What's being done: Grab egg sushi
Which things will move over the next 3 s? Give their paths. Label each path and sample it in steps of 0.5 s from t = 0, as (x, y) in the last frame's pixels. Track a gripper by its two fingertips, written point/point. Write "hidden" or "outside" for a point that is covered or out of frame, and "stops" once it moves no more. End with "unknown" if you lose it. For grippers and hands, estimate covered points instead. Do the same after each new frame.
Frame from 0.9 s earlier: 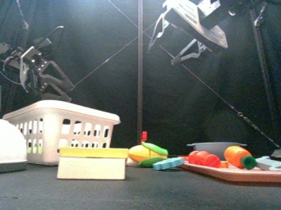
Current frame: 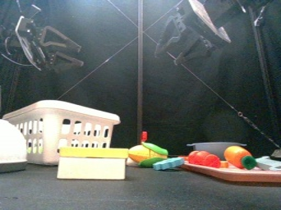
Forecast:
right gripper: (157, 56)/(176, 64) (141, 77)/(156, 85) (124, 102)/(135, 108) (109, 132)/(120, 132) (102, 161)/(113, 155) (105, 173)/(114, 166) (107, 175)/(114, 168)

